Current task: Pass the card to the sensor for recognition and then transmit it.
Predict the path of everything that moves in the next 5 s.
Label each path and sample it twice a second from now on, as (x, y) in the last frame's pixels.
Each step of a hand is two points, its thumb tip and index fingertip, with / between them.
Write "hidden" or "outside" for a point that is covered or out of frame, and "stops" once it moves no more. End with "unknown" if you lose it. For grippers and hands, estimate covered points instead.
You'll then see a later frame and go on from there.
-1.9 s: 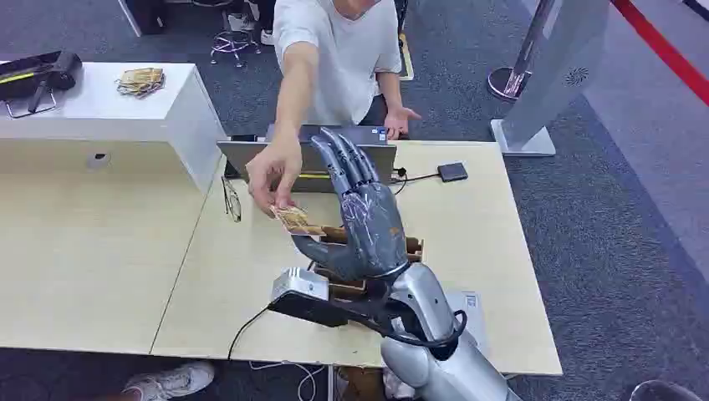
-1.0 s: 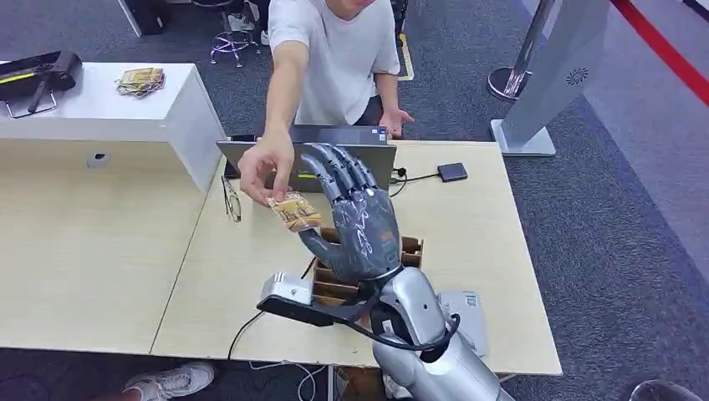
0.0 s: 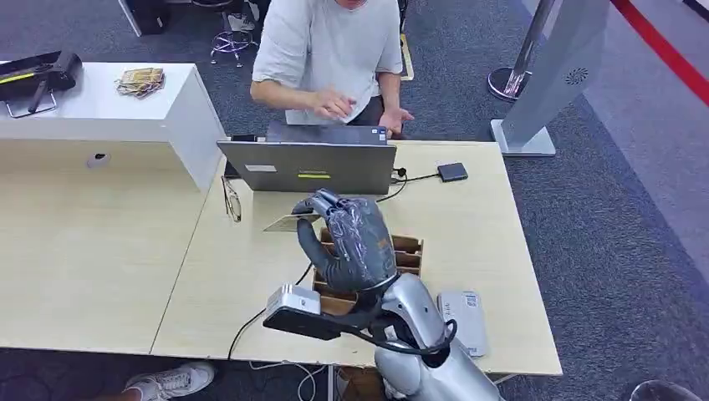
yellow printed card: (291, 223) (299, 237) (334, 244) (369, 252) (393, 258) (409, 264) (425, 269) (434, 282) (442, 296) (457, 309) (475, 321)
five-fingered robot hand: (302, 222)/(294, 210) (312, 236)/(306, 224) (350, 244)/(345, 232) (387, 252)/(383, 239) (411, 258)/(409, 245) (427, 263)/(426, 249) (442, 268)/(443, 254) (451, 281)/(452, 266) (459, 294)/(460, 278) (473, 306)/(475, 290) (491, 317)/(490, 298)
human hand on the left: (345, 110)/(354, 102) (354, 122)/(345, 133) (353, 121)/(344, 132) (351, 120)/(343, 132) (350, 120)/(342, 132) (349, 120)/(341, 132) (349, 120)/(340, 132) (349, 120)/(338, 133) (350, 120)/(337, 134) (351, 121)/(336, 134) (362, 119)/(356, 132)
human hand on the right: (413, 117)/(398, 134) (401, 119)/(371, 125) (393, 120)/(365, 125) (384, 122)/(358, 124) (382, 123)/(356, 124) (382, 122)/(358, 124) (383, 122)/(359, 124) (383, 122)/(359, 124) (383, 122)/(359, 124) (383, 122)/(359, 124) (387, 121)/(373, 128)

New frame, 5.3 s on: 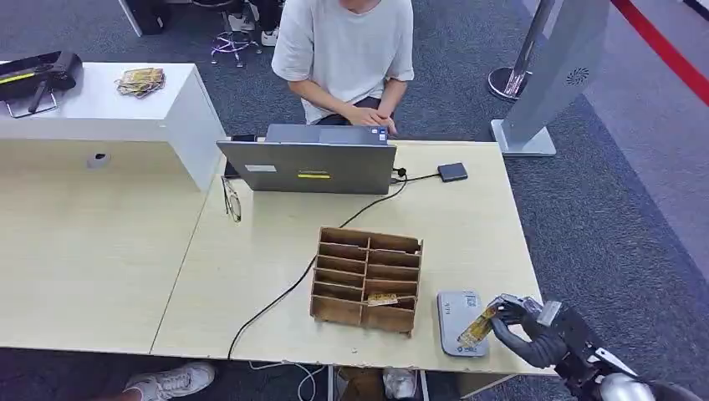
yellow printed card: (479, 327) (472, 331) (465, 322) (463, 316) (466, 312) (465, 316) (461, 313) (453, 296) (444, 272) (421, 241) (383, 208)
five-fingered robot hand: (495, 321)/(493, 302) (486, 328)/(483, 312) (480, 318)/(476, 303) (475, 310)/(472, 295) (475, 303)/(473, 289) (471, 301)/(469, 289) (468, 298)/(466, 287) (463, 283)/(459, 274) (461, 259)/(457, 250) (442, 227)/(438, 218) (405, 192)/(402, 181)
human hand on the left: (379, 117)/(388, 127) (401, 102)/(411, 121) (411, 109)/(421, 121) (401, 102)/(410, 113) (347, 100)/(345, 109) (258, 138)/(225, 140) (258, 138)/(224, 140) (259, 138)/(227, 141) (261, 138)/(227, 141) (261, 138)/(226, 141) (316, 125)/(303, 101)
human hand on the right: (392, 121)/(394, 133) (401, 121)/(392, 133) (412, 118)/(399, 123) (403, 111)/(389, 118) (372, 103)/(350, 112) (369, 114)/(338, 114) (371, 114)/(340, 114) stops

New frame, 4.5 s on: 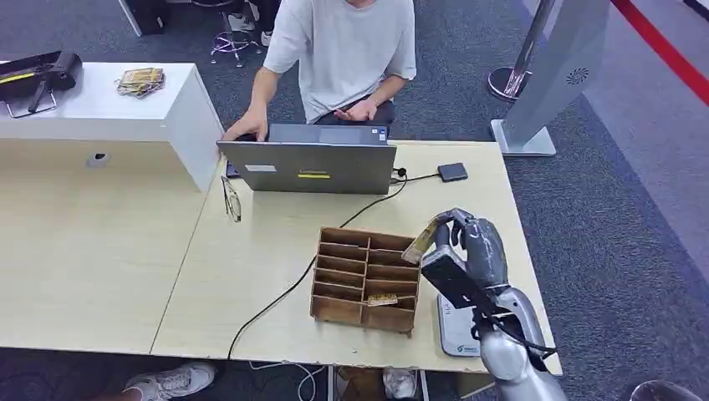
yellow printed card: (421, 241) (383, 208) (365, 164) (352, 132) (329, 118) (343, 68) (381, 97) (383, 109) (381, 110) (379, 113) (381, 107)
five-fingered robot hand: (442, 227)/(438, 218) (405, 192)/(402, 181) (384, 151)/(380, 140) (370, 124)/(369, 112) (353, 126)/(366, 96) (333, 135)/(364, 76) (338, 178)/(363, 107) (325, 245)/(360, 160) (317, 291)/(358, 200) (332, 294)/(362, 215) (349, 290)/(368, 219)
human hand on the left: (261, 138)/(226, 141) (316, 125)/(303, 101) (331, 137)/(338, 94) (332, 156)/(355, 101) (320, 152)/(338, 96) (342, 92)/(344, 58) (371, 97)/(382, 100) (374, 105)/(385, 117) (375, 107)/(383, 119) stops
human hand on the right: (372, 114)/(340, 114) (376, 113)/(344, 115) (379, 110)/(351, 115) (380, 109)/(357, 115) (377, 109)/(356, 115) (371, 110)/(348, 114) (381, 108)/(346, 117) (385, 107)/(354, 120) (386, 108)/(362, 122) stops

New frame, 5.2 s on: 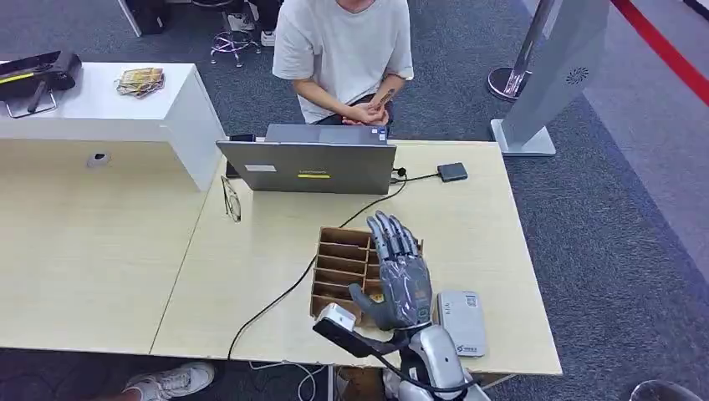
yellow printed card: (383, 101) (374, 107) (376, 110) (376, 111) (377, 111) (378, 111) (378, 106) (377, 107) (377, 110) (372, 115) (368, 117)
thin card: hidden (392, 254) (392, 254) (392, 253) (392, 253) (394, 251) (396, 249) (396, 240) (384, 225) (365, 220) (352, 218)
five-fingered robot hand: (353, 288)/(370, 218) (364, 276)/(380, 208) (376, 273)/(388, 208) (382, 267)/(391, 218) (388, 261)/(394, 227) (393, 254)/(397, 236) (393, 249)/(397, 236) (390, 242)/(392, 231) (382, 229)/(382, 218) (369, 226)/(369, 215) (360, 226)/(361, 215)
human hand on the left: (372, 106)/(378, 117) (370, 109)/(378, 120) (371, 106)/(377, 117) (372, 108)/(377, 119) (373, 109)/(377, 120) (373, 108)/(377, 121) (374, 108)/(376, 120) (373, 107)/(376, 118) (374, 109)/(377, 121) (371, 112)/(369, 122) (369, 113)/(362, 122)
human hand on the right: (380, 105)/(368, 122) (379, 105)/(368, 122) (380, 106)/(368, 122) (379, 105)/(369, 122) (378, 105)/(370, 122) (379, 105)/(372, 122) (380, 104)/(371, 121) (379, 105)/(371, 121) (378, 104)/(374, 121) (380, 113)/(370, 120) (382, 120)/(367, 120)

